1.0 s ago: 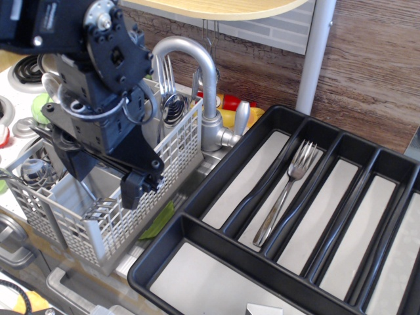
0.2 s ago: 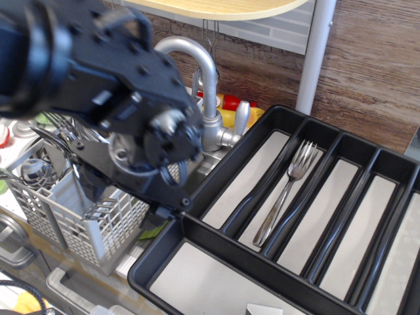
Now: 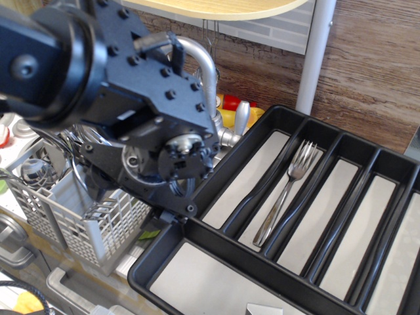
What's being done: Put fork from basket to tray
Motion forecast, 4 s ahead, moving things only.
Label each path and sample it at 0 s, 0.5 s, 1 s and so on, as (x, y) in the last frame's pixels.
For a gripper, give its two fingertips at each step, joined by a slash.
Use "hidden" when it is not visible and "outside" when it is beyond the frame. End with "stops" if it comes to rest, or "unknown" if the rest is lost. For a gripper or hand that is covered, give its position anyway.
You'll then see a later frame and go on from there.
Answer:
silver fork: (98, 222) (97, 222) (94, 218) (106, 157) (196, 132) (238, 154) (248, 168) (248, 185) (255, 183)
black robot gripper: (97, 200)/(148, 229) (86, 214)/(115, 229) (83, 200)/(90, 203) (87, 118)/(95, 121) (183, 64)/(192, 67) (228, 100)/(237, 104) (238, 122)/(247, 126) (239, 143)/(248, 147) (247, 144)/(259, 150)

